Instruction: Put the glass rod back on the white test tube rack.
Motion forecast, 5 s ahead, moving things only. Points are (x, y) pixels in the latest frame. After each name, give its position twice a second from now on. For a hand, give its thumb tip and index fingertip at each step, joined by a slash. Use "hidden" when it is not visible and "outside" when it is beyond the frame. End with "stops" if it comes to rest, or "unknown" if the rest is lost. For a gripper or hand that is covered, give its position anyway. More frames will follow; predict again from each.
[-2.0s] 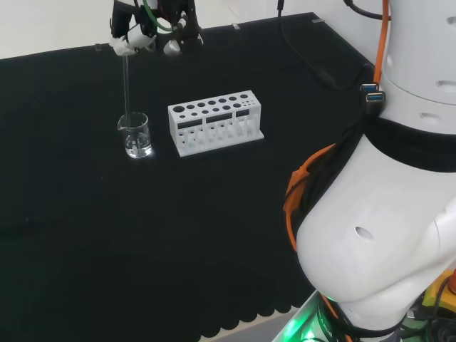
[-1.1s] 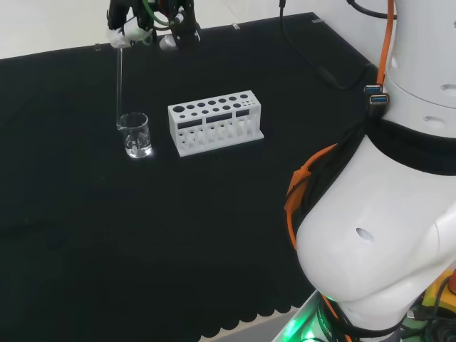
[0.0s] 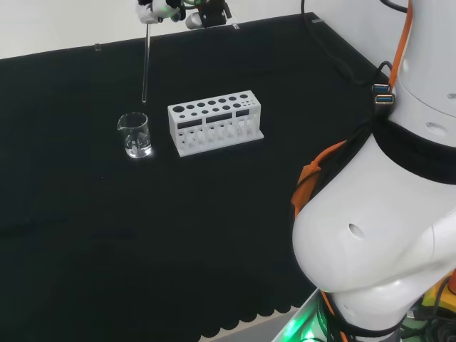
clear glass rod: (146, 58) (167, 44) (202, 20) (226, 17) (244, 25) (246, 37) (241, 46) (237, 55) (234, 59) (233, 62) (232, 64)
five-fingered robot hand: (153, 15)/(144, 17) (175, 2)/(167, 5) (211, 0)/(202, 1) (237, 0)/(229, 0) (255, 0)/(247, 0) (257, 1)/(249, 2) (253, 7)/(244, 10) (248, 15)/(239, 19) (245, 20)/(236, 24) (243, 23)/(234, 26) (241, 25)/(232, 28)

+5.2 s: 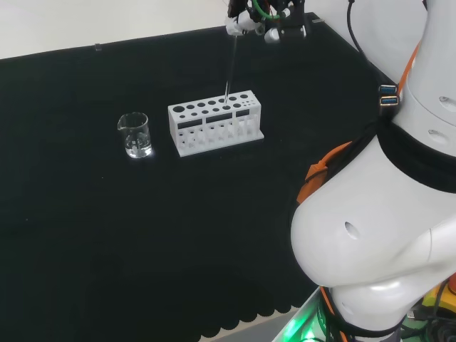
clear glass rod: (232, 65) (234, 68) (232, 73) (230, 77) (228, 83) (225, 89) (223, 95) stops
five-fingered robot hand: (240, 26)/(232, 29) (243, 29)/(234, 33) (241, 34)/(232, 37) (238, 39)/(230, 42) (235, 44)/(227, 47) (227, 51)/(219, 55) (221, 57)/(214, 61) (224, 59)/(217, 63) (225, 61)/(218, 62) (225, 58)/(217, 40) (224, 56)/(216, 23)

